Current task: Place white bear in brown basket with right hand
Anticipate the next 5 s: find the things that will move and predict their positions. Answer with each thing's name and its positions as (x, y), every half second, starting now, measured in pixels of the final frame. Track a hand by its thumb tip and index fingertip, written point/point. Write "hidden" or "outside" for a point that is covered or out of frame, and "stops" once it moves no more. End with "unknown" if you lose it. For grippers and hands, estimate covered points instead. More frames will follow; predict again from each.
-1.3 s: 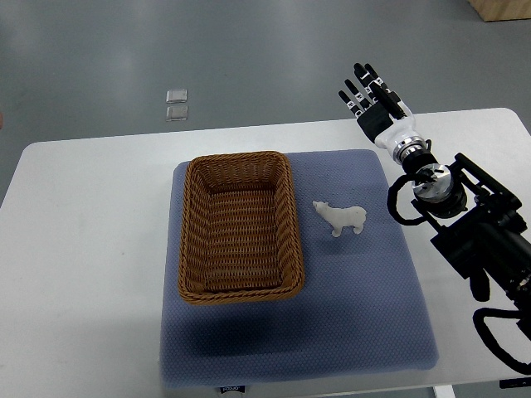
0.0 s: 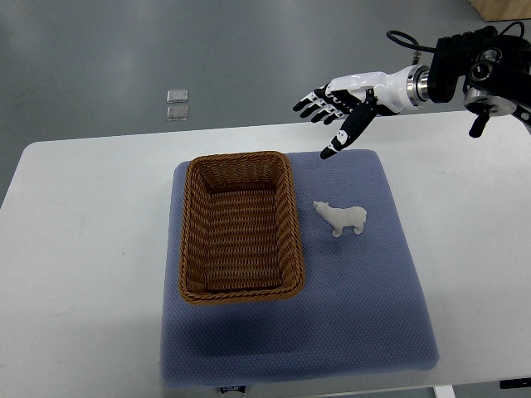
white toy bear: (340, 218) (340, 218) (340, 218) (340, 218) (344, 204) (336, 139) (282, 119) (233, 165) (226, 199) (227, 211) (224, 217)
black and white robot hand: (324, 155)/(295, 109) (345, 205)/(312, 164) (344, 225)/(317, 183) (343, 231)/(323, 197) (344, 219)/(329, 198) (336, 156)/(321, 141) (283, 137)/(267, 122) (235, 183)/(221, 165) (228, 217)/(216, 196) (236, 212)/(220, 182) (256, 187)/(233, 146)

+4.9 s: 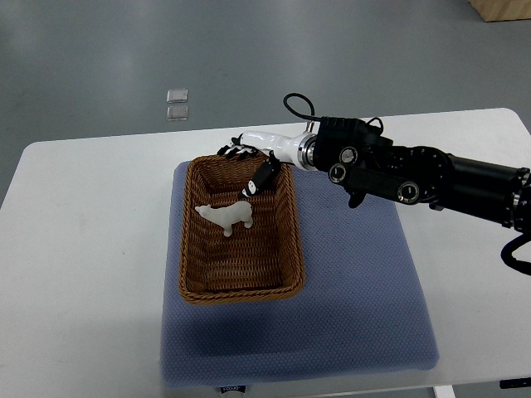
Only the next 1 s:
black and white robot hand: (242, 196)/(219, 153) (309, 152)/(291, 119) (377, 107)/(364, 85)

